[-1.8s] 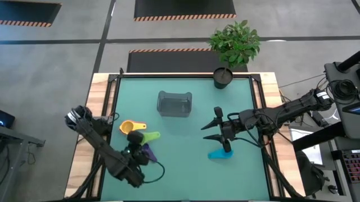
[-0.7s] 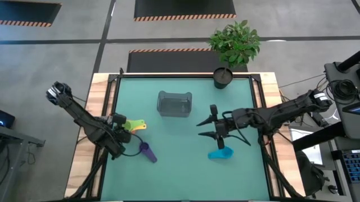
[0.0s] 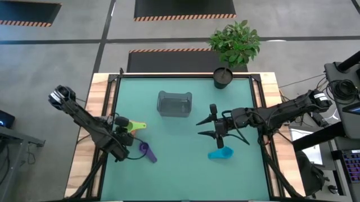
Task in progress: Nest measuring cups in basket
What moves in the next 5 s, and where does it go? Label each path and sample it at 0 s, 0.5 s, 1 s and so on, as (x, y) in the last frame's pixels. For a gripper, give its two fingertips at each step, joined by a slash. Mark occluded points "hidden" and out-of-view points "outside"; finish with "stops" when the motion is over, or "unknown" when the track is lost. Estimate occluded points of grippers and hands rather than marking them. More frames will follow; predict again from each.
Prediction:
blue measuring cup: (222, 154) (222, 154) (222, 154) (222, 154) (222, 154) (222, 154) (217, 148) (216, 146) (215, 145) (210, 150) (188, 139)
robot's left gripper: (127, 132)/(127, 134) (129, 133)/(128, 136) (149, 133)/(150, 137) (154, 138)/(155, 142) (158, 143)/(158, 145) (158, 141)/(159, 143) (158, 141)/(159, 143) (158, 141)/(159, 142) (158, 141)/(159, 142) (159, 140)/(160, 142) (155, 132)/(156, 134)
robot's right gripper: (197, 133)/(196, 126) (197, 133)/(196, 125) (200, 140)/(198, 133) (222, 155)/(223, 149) (238, 160)/(239, 155) (235, 159)/(236, 158) (222, 143)/(222, 143) (218, 152)/(218, 150) (220, 158)/(219, 152) (208, 158)/(208, 158) (185, 145)/(185, 145)

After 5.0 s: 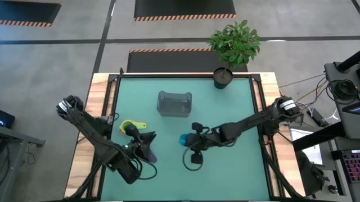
blue measuring cup: (188, 139) (156, 130) (140, 120) (134, 121) (133, 122) (132, 122) (133, 122) (131, 125) (128, 123) stops
robot's left gripper: (155, 132)/(156, 134) (144, 124)/(145, 126) (136, 127)/(137, 129) stops
robot's right gripper: (185, 145)/(185, 145) (153, 136)/(153, 136) (137, 125)/(137, 125) (130, 127)/(130, 127) (127, 128)/(127, 128) (128, 129)/(128, 129) (130, 129)/(130, 129) (130, 132)/(130, 131) (131, 132)/(131, 130) (145, 133)/(145, 133) (160, 144)/(160, 144)

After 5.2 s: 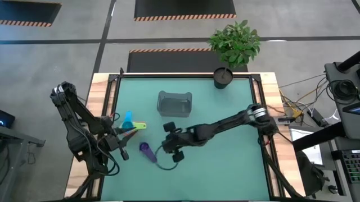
robot's left gripper: (136, 128)/(137, 130) (150, 119)/(151, 120) (132, 99)/(134, 100) (124, 105)/(125, 106) (128, 110)/(129, 111) (128, 107)/(130, 108) (127, 111)/(127, 111) (131, 114)/(131, 114) (134, 111)/(134, 111) (138, 118)/(138, 118) (140, 117)/(140, 117)
robot's right gripper: (162, 143)/(162, 143) (177, 135)/(177, 135) (189, 133)/(189, 133) stops

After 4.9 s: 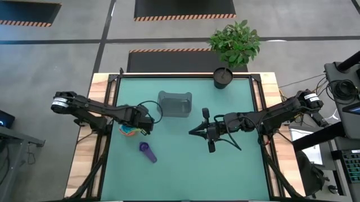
robot's left gripper: (140, 120)/(140, 120) (139, 119)/(139, 119) (142, 122)/(142, 122) (140, 136)/(140, 136) (141, 133)/(141, 133) (142, 130)/(142, 130) (146, 136)/(146, 136) (148, 151)/(148, 151) (139, 146)/(143, 149) (140, 146)/(143, 148) (143, 148)/(144, 149)

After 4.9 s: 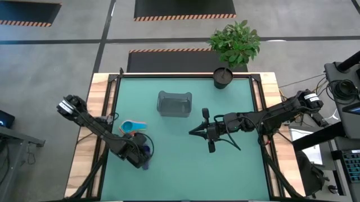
purple measuring cup: (145, 156) (148, 143) (139, 138) (132, 134) (131, 131) (130, 130) stops
robot's left gripper: (143, 148)/(143, 148) (147, 135)/(147, 135) (131, 127)/(131, 127) (124, 127)/(124, 127) (122, 123)/(122, 123) (122, 123)/(122, 123) (121, 123)/(123, 123) (120, 124)/(123, 124) (123, 127)/(126, 128) (130, 147)/(130, 148) (121, 147)/(121, 147)
robot's right gripper: (189, 133)/(189, 133) (189, 132)/(189, 132) (191, 124)/(191, 124) (197, 114)/(197, 114) stops

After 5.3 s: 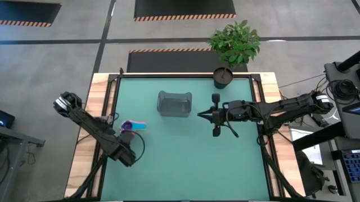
purple measuring cup: (128, 131) (129, 130) (131, 130) (132, 127) hidden hidden hidden (133, 125) stops
robot's left gripper: (122, 144)/(122, 144) (135, 140)/(135, 140) (135, 143)/(135, 143) (140, 131)/(140, 131) (141, 130)/(141, 130) (138, 128)/(138, 128) (134, 127)/(138, 137) (134, 117)/(139, 128) (129, 121)/(133, 132) (127, 129)/(129, 139) (128, 128)/(129, 136)

